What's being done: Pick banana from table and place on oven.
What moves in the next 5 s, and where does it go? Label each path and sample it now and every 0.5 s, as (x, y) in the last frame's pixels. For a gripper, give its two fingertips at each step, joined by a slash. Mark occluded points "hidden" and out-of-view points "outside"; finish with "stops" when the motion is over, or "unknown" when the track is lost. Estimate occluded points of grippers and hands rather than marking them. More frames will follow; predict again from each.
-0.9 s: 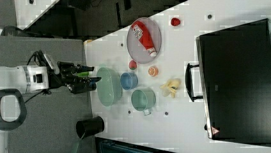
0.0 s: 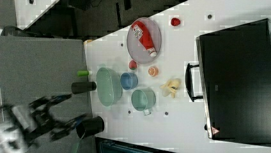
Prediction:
peeled yellow toy banana: (171, 87) (172, 87) (172, 87) (173, 88) (171, 88) (155, 85) (138, 82) (160, 87) (194, 94) (211, 95) (213, 90)
black robot gripper: (71, 96)/(86, 115) (131, 83)/(141, 98) (144, 84)/(153, 97) (158, 85)/(164, 96) (167, 86)/(172, 94) (150, 83)/(155, 91) (133, 80)/(137, 87) (154, 85)/(158, 92) (186, 91)/(191, 101) (202, 92)/(209, 103) (204, 87)/(212, 98)

